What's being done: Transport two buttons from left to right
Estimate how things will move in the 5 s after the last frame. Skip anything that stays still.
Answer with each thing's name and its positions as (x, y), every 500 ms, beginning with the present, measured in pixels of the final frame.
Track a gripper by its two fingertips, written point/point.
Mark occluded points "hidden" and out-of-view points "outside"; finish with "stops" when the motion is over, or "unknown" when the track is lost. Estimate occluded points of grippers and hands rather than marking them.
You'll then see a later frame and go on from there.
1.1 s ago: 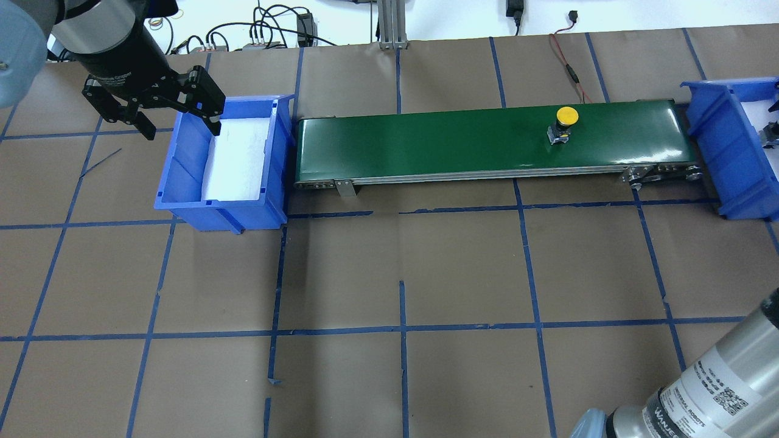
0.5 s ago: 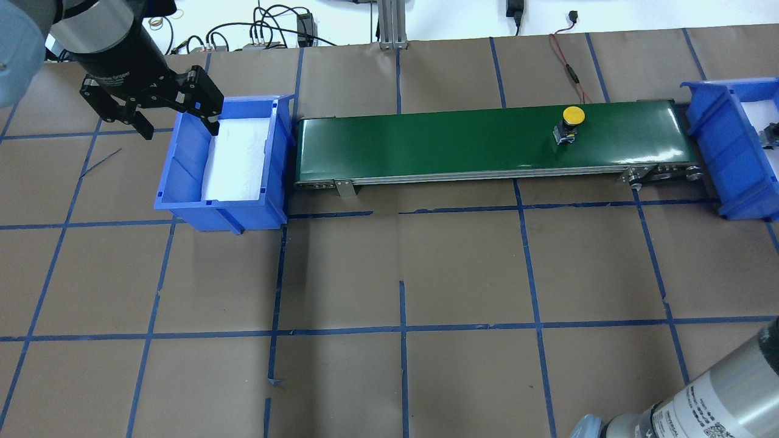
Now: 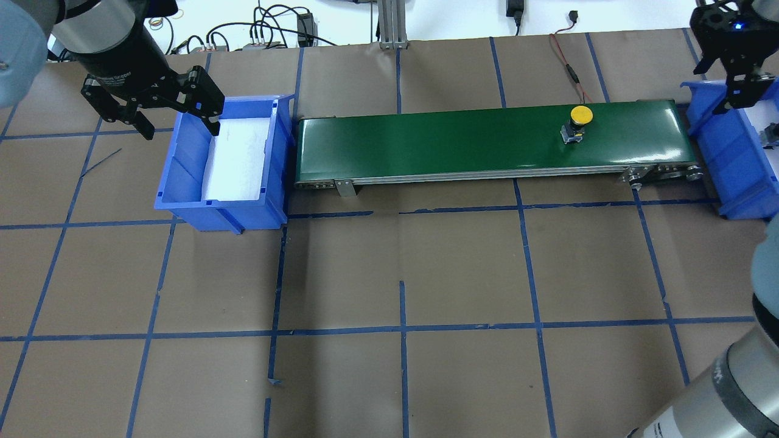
yellow push button: (577, 124) (583, 124) (588, 123) (595, 123) (600, 123) (608, 118) (653, 104) (772, 95) (775, 131) (775, 141) (774, 144)
robot's right gripper: (722, 110)/(704, 72) (642, 129)/(637, 92) (627, 142)/(622, 104) (616, 142)/(608, 104) (616, 141)/(608, 103) (616, 132)/(610, 111) (645, 103)/(640, 87) outside outside outside (776, 159)/(771, 144)

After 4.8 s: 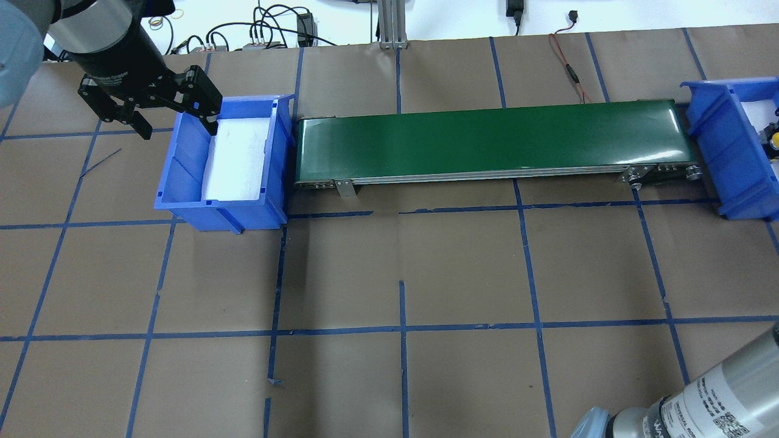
robot's right gripper: outside/(775, 139) (776, 161)/(770, 144) outside outside outside (700, 124)/(725, 83) (607, 113)/(651, 81) (537, 116)/(591, 92) (514, 113)/(575, 100) (517, 100)/(580, 93) (525, 91)/(590, 86)

